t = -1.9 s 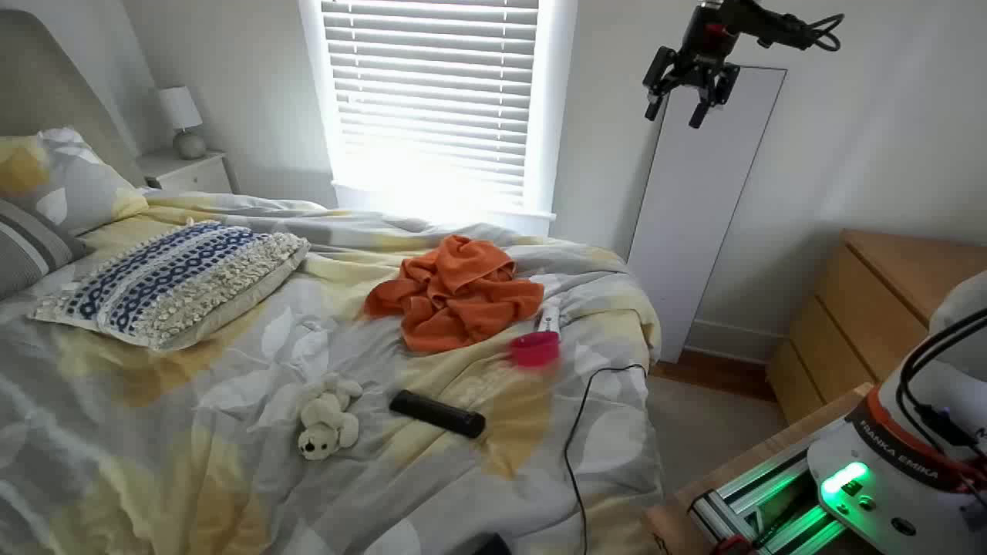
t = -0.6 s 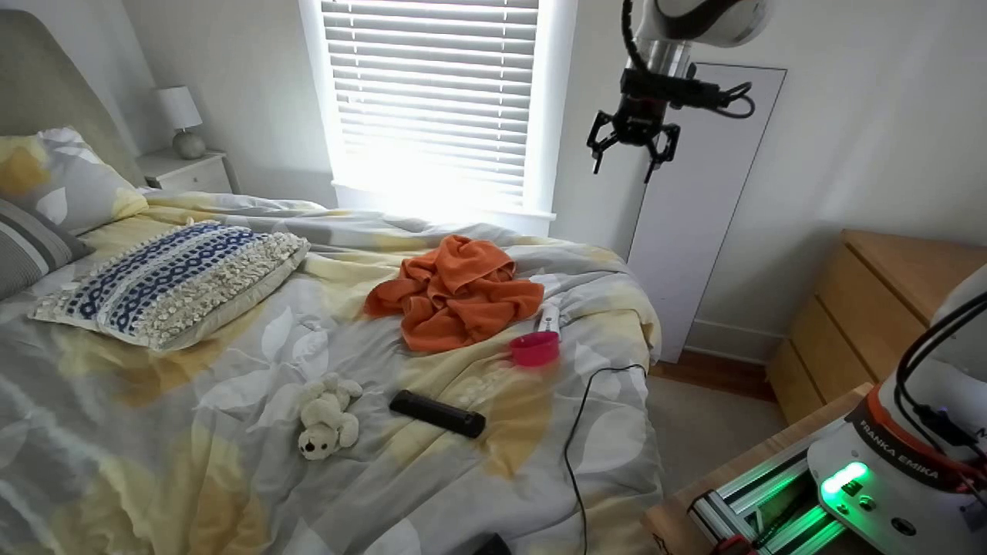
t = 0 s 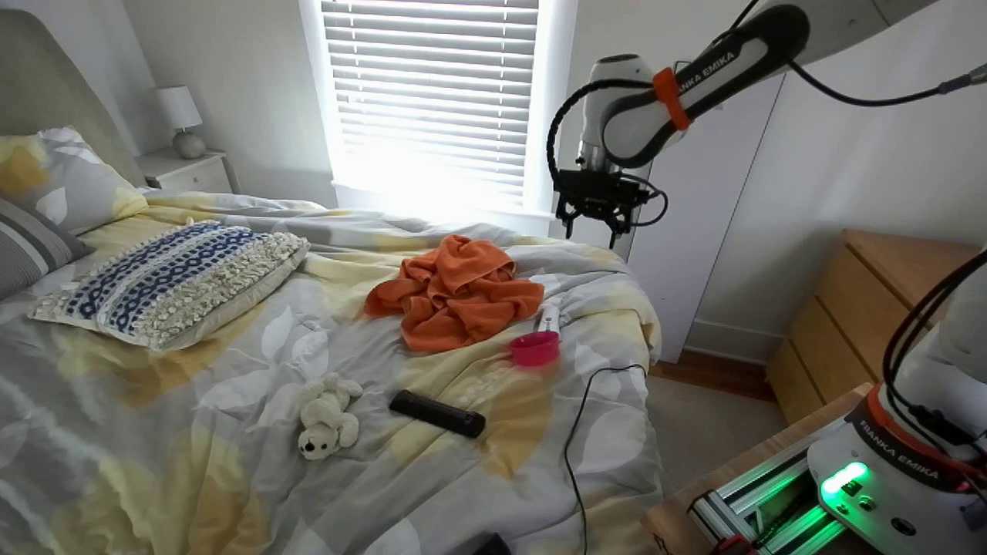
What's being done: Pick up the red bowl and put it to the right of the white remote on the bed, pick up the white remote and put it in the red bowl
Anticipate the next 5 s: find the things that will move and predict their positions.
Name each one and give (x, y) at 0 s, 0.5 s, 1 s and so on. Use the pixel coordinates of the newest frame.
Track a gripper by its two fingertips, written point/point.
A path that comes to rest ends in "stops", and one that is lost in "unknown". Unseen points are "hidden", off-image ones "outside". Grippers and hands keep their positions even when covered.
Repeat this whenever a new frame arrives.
red bowl: (534, 348) (534, 348) (534, 348) (534, 348) (534, 348) (533, 346) (533, 310) (557, 252) (564, 245) (564, 238) (560, 249)
gripper: (610, 245)/(571, 236) (609, 256)/(569, 248) (605, 304)/(564, 302) (592, 332)/(554, 329) (576, 343)/(551, 339) (560, 345)/(557, 345) (553, 317)/(552, 317) (577, 258)/(576, 258) stops

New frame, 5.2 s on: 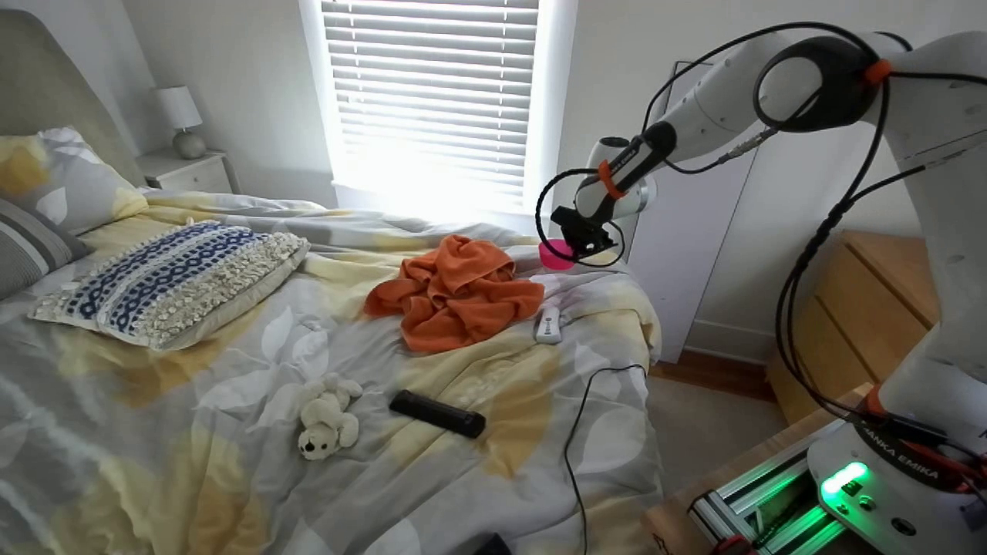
red bowl: (558, 254) (561, 269) stops
white remote: (549, 321) (549, 321) (549, 321) (549, 321) (549, 321) (549, 321) (550, 321) (551, 322) (550, 308) (553, 269) (557, 258)
gripper: (576, 260)/(575, 260) (578, 274)/(576, 274) (577, 268)/(561, 261) (581, 281)/(548, 272) (584, 285)/(551, 277) (581, 319)/(547, 314) (571, 327)/(537, 323) (567, 328)/(541, 327) (560, 322)/(541, 320) (564, 270)/(545, 267) (570, 262)/(552, 258)

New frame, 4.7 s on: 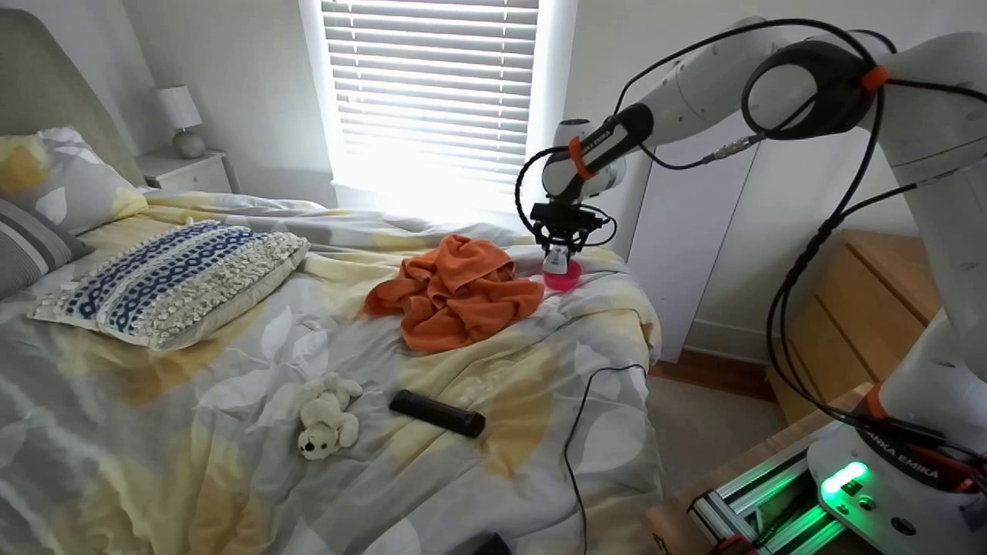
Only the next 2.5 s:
white remote: (557, 254) (557, 260) (559, 266) (561, 271) stops

